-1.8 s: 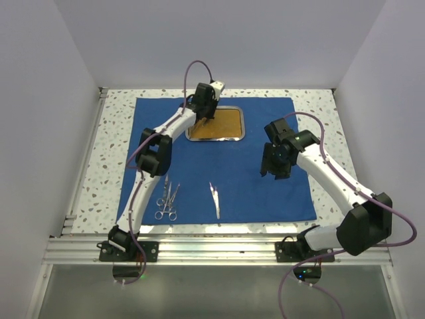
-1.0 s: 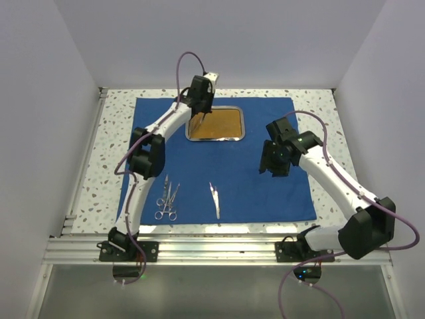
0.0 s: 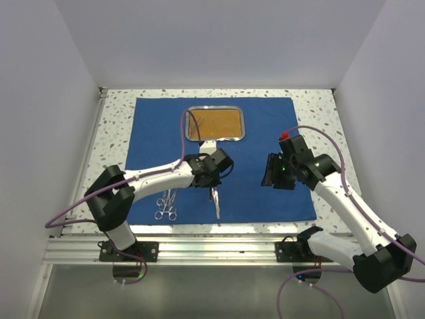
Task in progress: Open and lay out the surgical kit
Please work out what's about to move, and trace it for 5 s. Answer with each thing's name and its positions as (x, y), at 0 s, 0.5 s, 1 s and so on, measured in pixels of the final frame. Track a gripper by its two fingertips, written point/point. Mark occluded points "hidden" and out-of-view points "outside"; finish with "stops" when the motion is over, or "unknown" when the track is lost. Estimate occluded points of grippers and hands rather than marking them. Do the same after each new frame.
slim steel tweezers: (196, 125) (196, 125) (196, 125) (196, 125) (196, 125) (196, 125) (197, 123) (210, 119) (229, 121) (243, 129) (250, 132)
robot's left gripper: (211, 181)/(211, 181) (208, 184)/(220, 183) (190, 116)/(200, 116) (193, 119)/(199, 120) (196, 121)/(196, 122) (195, 122)/(199, 123) (197, 121)/(197, 121) (214, 99)/(214, 99) (231, 113)/(231, 113) (246, 115)/(246, 115) (252, 119)/(252, 119)
robot's right gripper: (262, 184)/(274, 186) (263, 186)/(275, 187) (264, 180)/(275, 182) (260, 170)/(272, 172) (260, 169)/(271, 171) (261, 168)/(273, 170) (262, 167)/(273, 169) (237, 142)/(251, 145) (233, 129)/(246, 132) (236, 129)/(249, 132) (245, 131)/(247, 132)

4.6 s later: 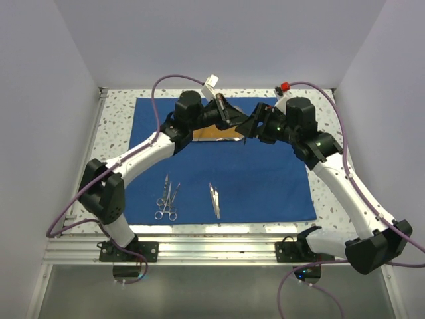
slim steel tweezers: (246, 131) (251, 132) (260, 155) (266, 190) (259, 198) stops
long steel tweezers: (203, 128) (203, 128) (203, 128) (203, 128) (203, 128) (203, 128) (203, 128) (203, 128) (219, 117) (240, 113) (248, 113)
robot's left gripper: (249, 118)/(249, 118) (252, 119)/(252, 119) (239, 111)/(255, 107) (193, 114)/(213, 113) (195, 108)/(215, 108) (191, 112)/(210, 115) (192, 126)/(206, 130) (201, 130)/(201, 130) (218, 120)/(218, 120) (243, 110)/(243, 110) (248, 117)/(248, 117)
robot's right gripper: (237, 128)/(250, 132) (247, 131)/(247, 132) (258, 148)/(259, 148) (267, 204)/(268, 204) (251, 198)/(268, 201) (252, 182)/(272, 185) (254, 182)/(274, 185) (254, 182)/(274, 185) (238, 142)/(256, 144) (233, 132)/(251, 135) (240, 126)/(255, 129)

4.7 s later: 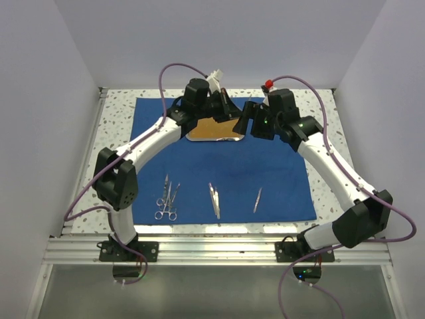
long steel tweezers: (246, 113) (249, 114) (252, 114) (265, 149) (266, 187) (263, 199) stops
robot's left gripper: (244, 115)/(244, 115) (249, 116)/(249, 116) (247, 119)/(251, 117) (204, 108)/(221, 104) (191, 110)/(210, 109) (189, 108)/(208, 107) (185, 116)/(203, 117) (181, 121)/(197, 123) (185, 122)/(190, 123) (185, 121)/(187, 121) (191, 122)/(193, 123)
robot's right gripper: (234, 129)/(252, 132) (242, 127)/(256, 130) (246, 129)/(247, 129) (263, 163)/(264, 163) (264, 202)/(265, 203) (253, 204)/(270, 209) (252, 184)/(270, 188) (252, 183)/(270, 186) (251, 182)/(270, 185) stops

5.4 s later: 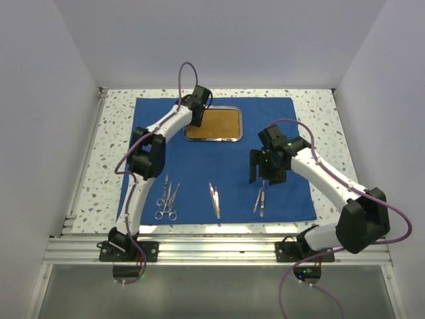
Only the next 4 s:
small steel tweezers: (189, 125) (189, 125) (189, 125) (196, 126) (213, 130) hidden (257, 202) hidden (257, 202)
robot's left gripper: (186, 122)/(193, 124) (188, 124)/(193, 125) (190, 124)/(190, 124) (194, 123)/(194, 123) (228, 137)/(228, 137) (253, 181)/(253, 181) (254, 207)/(262, 208) (237, 193)/(262, 197) (173, 156)/(202, 157)
robot's right gripper: (251, 182)/(269, 183) (250, 180)/(268, 181) (249, 179)/(267, 180) (248, 174)/(266, 175) (255, 153)/(280, 156) (275, 163)/(301, 168) (285, 180)/(312, 184) (283, 183)/(308, 186) (278, 167)/(302, 168)

